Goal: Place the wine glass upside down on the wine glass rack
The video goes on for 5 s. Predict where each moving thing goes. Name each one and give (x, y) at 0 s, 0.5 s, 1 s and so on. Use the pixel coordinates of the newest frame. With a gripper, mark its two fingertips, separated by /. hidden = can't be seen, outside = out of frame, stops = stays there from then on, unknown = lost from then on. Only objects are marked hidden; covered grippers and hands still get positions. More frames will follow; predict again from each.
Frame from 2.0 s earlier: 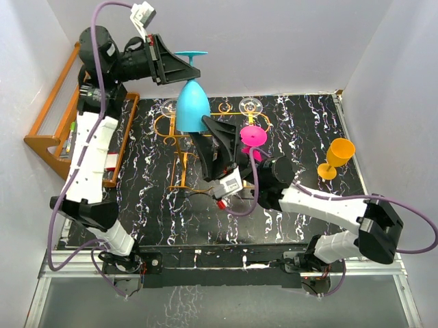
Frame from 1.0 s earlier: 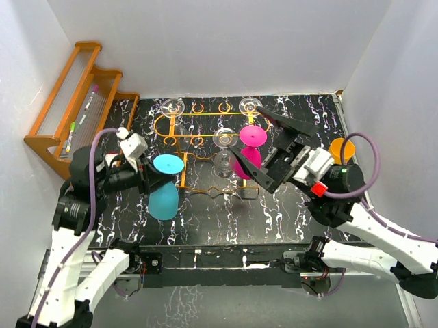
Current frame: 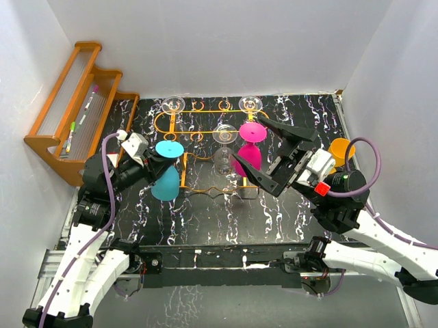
blue plastic wine glass: (166, 172) (164, 175) (163, 173) (165, 164) (167, 162) (169, 158) (174, 156) stops
robot's left gripper: (174, 157)/(175, 158) (173, 160)/(174, 161) (170, 159)/(171, 160) (172, 150)/(173, 151) (172, 147)/(174, 148) (172, 144)/(174, 145) (168, 143)/(177, 150) (160, 146)/(176, 157) (149, 157)/(169, 170) (134, 165)/(158, 175) (119, 168)/(146, 178)
robot's right gripper: (234, 152)/(259, 118) (233, 154)/(257, 121) (228, 157)/(251, 124) (231, 157)/(254, 124) (231, 156)/(254, 124) (231, 155)/(255, 123) (232, 155)/(256, 124) (255, 101)/(288, 94) (334, 113)/(342, 118) (328, 134)/(337, 140) (329, 143)/(338, 148)

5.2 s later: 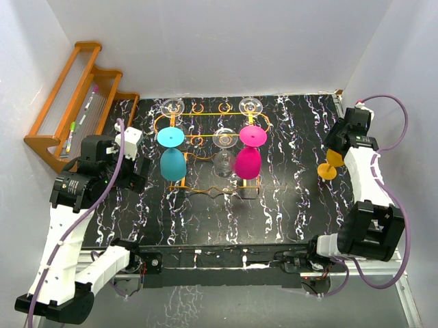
orange plastic wine glass: (337, 157) (337, 148) (334, 93) (311, 47) (272, 30) (216, 80) (195, 90) (181, 96) (178, 97) (173, 101) (169, 104)
robot's left gripper: (121, 169)/(147, 179) (113, 167)/(140, 179) (113, 139)/(142, 161) (165, 99)/(179, 104) (173, 75)/(178, 66) (167, 68)/(168, 61) (165, 73)/(165, 70) (167, 75)/(169, 71) (170, 76)/(172, 73) (172, 77)/(172, 77) (170, 74)/(170, 74)
robot's right gripper: (328, 143)/(337, 148) (332, 144)/(333, 145) (356, 76)/(357, 76) (333, 32)/(333, 32) (271, 52)/(273, 52) (205, 113)/(206, 113) (181, 127)/(181, 126) (178, 124)/(179, 123) (173, 124)/(173, 124) (167, 127)/(167, 127) (158, 153)/(156, 141)

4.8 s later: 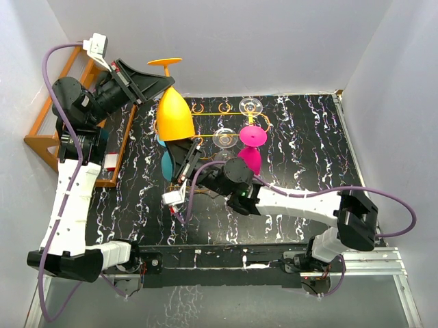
orange plastic wine glass: (173, 105) (162, 111) (156, 150) (155, 185) (169, 163) (185, 162) (186, 170) (186, 167) (190, 166) (193, 165) (193, 165)
robot's left gripper: (172, 78)/(173, 78) (164, 83)/(165, 84) (165, 128)/(166, 128) (166, 166)/(166, 167) (185, 142)/(186, 143) (200, 145)/(201, 146) (197, 154)/(198, 155) (196, 151)/(197, 152) (199, 150)/(200, 151) stops
robot's right gripper: (162, 137)/(162, 134) (165, 191)/(160, 171) (175, 130)/(206, 99) (213, 125)/(246, 107) (217, 66)/(249, 62) (245, 82)/(271, 81) (244, 88)/(269, 87) (245, 87)/(270, 86) (247, 90)/(271, 89) (247, 91)/(272, 90) (248, 94)/(272, 93)

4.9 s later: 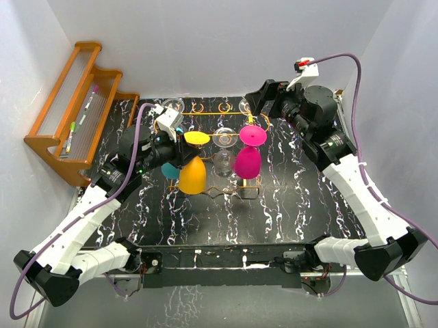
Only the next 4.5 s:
orange plastic wine glass: (194, 165) (193, 165) (194, 164) (195, 165) (196, 162) (199, 157) (200, 155) stops
robot's left gripper: (200, 150)/(201, 150) (199, 149)/(201, 151) (198, 148)/(202, 151) (199, 149)/(201, 150) (198, 149)/(200, 151) (195, 148)/(202, 152) (192, 148)/(204, 158) (154, 137)/(177, 158) (96, 135)/(128, 141) (107, 163)/(133, 160)
robot's right gripper: (248, 94)/(272, 93) (247, 95)/(271, 93) (247, 95)/(271, 94) (247, 96)/(271, 94) (247, 95)/(271, 94) (248, 96)/(271, 95) (249, 97)/(272, 96) (281, 90)/(304, 95) (298, 130)/(318, 141) (296, 157)/(313, 173)

